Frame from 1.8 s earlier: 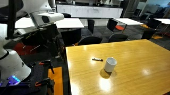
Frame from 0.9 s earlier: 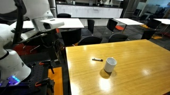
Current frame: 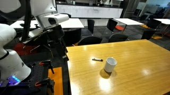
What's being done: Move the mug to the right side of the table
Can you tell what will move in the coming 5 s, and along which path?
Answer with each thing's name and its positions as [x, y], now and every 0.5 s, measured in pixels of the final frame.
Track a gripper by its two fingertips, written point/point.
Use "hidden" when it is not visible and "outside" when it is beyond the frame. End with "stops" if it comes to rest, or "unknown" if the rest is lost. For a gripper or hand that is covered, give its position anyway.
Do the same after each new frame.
gripper: [68, 60]/[67, 53] [76, 60]/[73, 53] [85, 58]/[78, 54] [93, 57]/[82, 56] [98, 54]/[85, 56] [101, 53]/[88, 55] [102, 54]/[90, 56] [103, 55]/[91, 56] [103, 53]/[91, 55] [104, 56]/[92, 57] [106, 57]/[94, 58]

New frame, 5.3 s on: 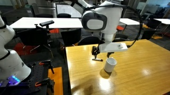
gripper: [108, 57]/[96, 58] [108, 57]/[97, 58] [110, 58]/[100, 59] [110, 59]/[101, 60] [111, 60]/[102, 61] [112, 61]/[103, 63] [111, 62]/[102, 63] [110, 63]/[101, 64] stops

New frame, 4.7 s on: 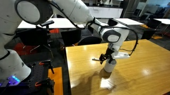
white mug: [110, 65] [110, 65] [110, 65] [110, 65] [110, 65] [110, 65] [110, 65] [109, 65] [109, 64] [108, 64] [107, 64]
gripper: [109, 63]/[101, 64] [108, 63]/[102, 64] [108, 64]/[103, 64] [107, 64]/[104, 64] [107, 64]/[105, 64] [107, 64]/[106, 64] [107, 64]/[106, 64] [107, 64]/[106, 64] [106, 64]/[105, 64] [105, 63]/[104, 63] [104, 62]/[103, 62]

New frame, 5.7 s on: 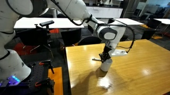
white mug: [106, 64] [105, 64] [103, 63] [102, 63] [100, 63] [97, 63] [94, 63] [93, 63] stops
gripper: [104, 62]/[103, 63] [103, 62]/[102, 63] [101, 62]/[100, 62] [99, 62]/[98, 62] [97, 62]/[96, 62] [94, 62]/[93, 62] [91, 62]/[90, 62] [90, 62]/[89, 62] [91, 61]/[87, 61] [91, 60]/[86, 61] [92, 57]/[87, 58]

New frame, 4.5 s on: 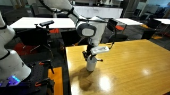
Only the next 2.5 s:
gripper: [91, 60]/[86, 61] [92, 57]/[87, 59] [96, 50]/[87, 52] [100, 47]/[89, 48] [99, 45]/[88, 44] unknown

